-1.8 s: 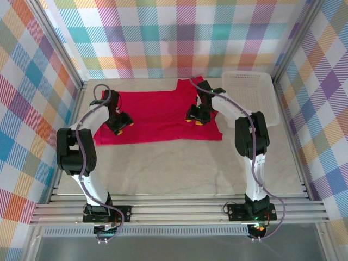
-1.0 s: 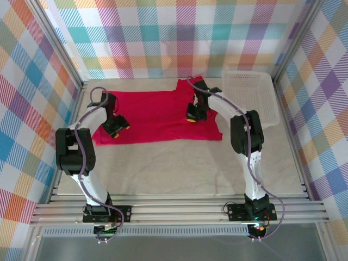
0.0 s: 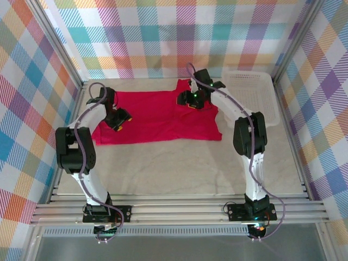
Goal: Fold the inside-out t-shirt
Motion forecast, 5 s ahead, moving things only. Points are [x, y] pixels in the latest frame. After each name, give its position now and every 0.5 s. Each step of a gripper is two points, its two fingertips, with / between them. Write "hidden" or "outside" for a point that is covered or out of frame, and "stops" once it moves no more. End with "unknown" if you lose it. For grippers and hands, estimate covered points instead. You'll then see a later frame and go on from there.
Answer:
red t-shirt: [160, 115] [154, 119] [156, 120] [158, 121] [160, 121] [161, 120] [162, 120] [166, 122] [167, 123] [165, 133] [165, 136]
robot's left gripper: [122, 127]/[129, 121] [100, 142]/[106, 136] [94, 136]/[100, 133] [96, 150]/[101, 149] [95, 150]/[100, 150] [89, 147]/[89, 147] [79, 146]/[79, 146] [80, 134]/[87, 131] [125, 133]/[130, 130] [109, 137]/[116, 133] [104, 109]/[112, 105]
robot's right gripper: [179, 104]/[188, 106] [191, 129]/[200, 132] [196, 129]/[205, 132] [193, 120]/[202, 123] [189, 120]/[198, 124] [193, 126]/[201, 130] [197, 126]/[204, 130] [198, 126]/[207, 130] [196, 133]/[205, 138] [192, 141]/[203, 144] [191, 92]/[203, 94]

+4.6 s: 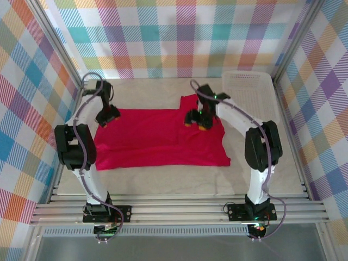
red t-shirt: [164, 136] [165, 136] [165, 136] [165, 135] [165, 135] [163, 135] [163, 141] [163, 144] stops
robot's left gripper: [106, 125]/[115, 120] [104, 113]/[112, 109] [100, 113]/[110, 107] [106, 110]/[106, 110] [106, 109]/[106, 109] [102, 107]/[102, 107] [101, 123]/[101, 123] [99, 140]/[99, 140] [95, 145]/[104, 138] [100, 139]/[110, 133] [100, 139]/[109, 133]
robot's right gripper: [188, 124]/[200, 127] [194, 95]/[206, 97] [196, 96]/[209, 97] [201, 96]/[202, 96] [201, 88]/[201, 88] [201, 92]/[201, 92] [208, 116]/[208, 116] [213, 135]/[213, 135] [207, 127]/[213, 129] [194, 122]/[200, 123] [193, 123]/[193, 123]

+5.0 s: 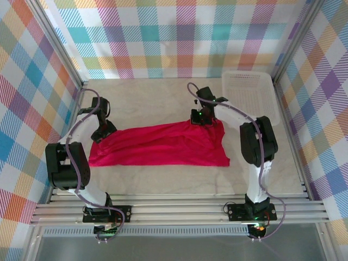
red t-shirt: [163, 145] [162, 146] [162, 146] [160, 145] [154, 145] [154, 145] [159, 144] [164, 144] [152, 142] [137, 143] [130, 145]
robot's left gripper: [100, 140]/[109, 133] [102, 141]/[111, 135] [106, 142]/[115, 136] [111, 141]/[118, 135] [103, 141]/[111, 133] [102, 134]/[111, 127] [103, 136]/[112, 129] [123, 137]/[132, 130] [108, 134]/[115, 126] [96, 137]/[101, 127] [98, 143]/[103, 134]
robot's right gripper: [193, 123]/[193, 123] [185, 150]/[185, 150] [179, 139]/[190, 139] [195, 134]/[205, 136] [201, 134]/[216, 136] [197, 142]/[209, 144] [197, 145]/[197, 145] [212, 139]/[212, 139] [186, 123]/[186, 123] [137, 125]/[137, 125] [113, 141]/[122, 140]

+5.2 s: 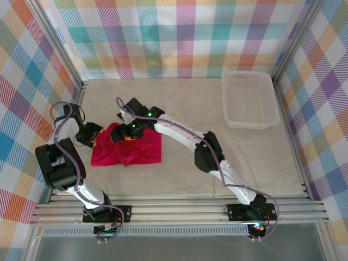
red t-shirt: [128, 145] [128, 145] [137, 146] [147, 146] [156, 146] [156, 145] [156, 143] [159, 141] [164, 139] stops
robot's left gripper: [95, 142]/[101, 133] [105, 149]/[112, 140] [117, 146]/[125, 138] [120, 127]/[131, 120] [164, 141]/[173, 134] [125, 145]/[134, 137] [134, 132]/[144, 126] [143, 141]/[151, 136] [153, 116]/[165, 112] [133, 125]/[142, 117] [139, 125]/[146, 118]
robot's right gripper: [114, 139]/[126, 138] [138, 126]/[142, 126] [167, 147]/[171, 148] [182, 141]/[186, 141] [182, 140]/[186, 141] [183, 140]/[187, 141] [181, 137]/[185, 137] [177, 140]/[181, 140] [173, 152]/[181, 153] [171, 113]/[181, 114] [168, 114]/[178, 115]

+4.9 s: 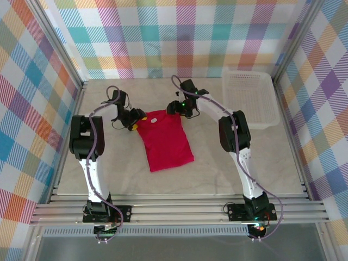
red t-shirt: [164, 139] [165, 138] [166, 125] [169, 95] [170, 105] [166, 97] [162, 97] [167, 130] [170, 124] [172, 116] [171, 123]
robot's left gripper: [138, 126]/[145, 119] [146, 120]/[148, 117] [148, 101]/[148, 101] [142, 87]/[142, 87] [152, 129]/[152, 129] [146, 69]/[146, 69] [151, 80]/[151, 80] [149, 136]/[149, 136] [152, 117]/[152, 117] [154, 113]/[154, 113] [153, 123]/[153, 123]
robot's right gripper: [169, 114]/[178, 115] [169, 115]/[172, 116] [170, 104]/[170, 104] [170, 81]/[170, 81] [177, 137]/[177, 137] [170, 70]/[170, 70] [169, 83]/[169, 83] [176, 137]/[176, 137] [178, 117]/[178, 117] [185, 117]/[185, 117] [181, 131]/[181, 131]

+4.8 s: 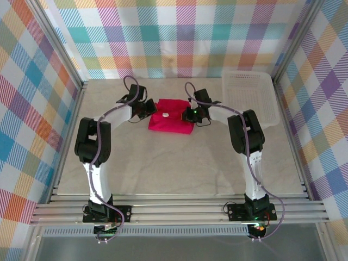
red t-shirt: [172, 116] [170, 133] [169, 144] [173, 136] [179, 130] [182, 129] [183, 127] [173, 121] [156, 113] [143, 107] [144, 107]
robot's left gripper: [154, 111]/[154, 111] [152, 132]/[152, 132] [151, 137]/[151, 137] [154, 128]/[154, 128] [176, 113]/[176, 113] [168, 116]/[174, 115] [146, 109]/[163, 104] [132, 126]/[147, 116] [124, 126]/[138, 115] [113, 134]/[129, 123] [96, 127]/[116, 122]
robot's right gripper: [183, 119]/[183, 119] [183, 146]/[187, 146] [182, 142]/[189, 143] [186, 138]/[186, 138] [203, 137]/[203, 137] [203, 126]/[203, 126] [198, 121]/[209, 123] [177, 119]/[186, 121] [148, 113]/[155, 116] [136, 98]/[144, 104] [158, 77]/[172, 80]

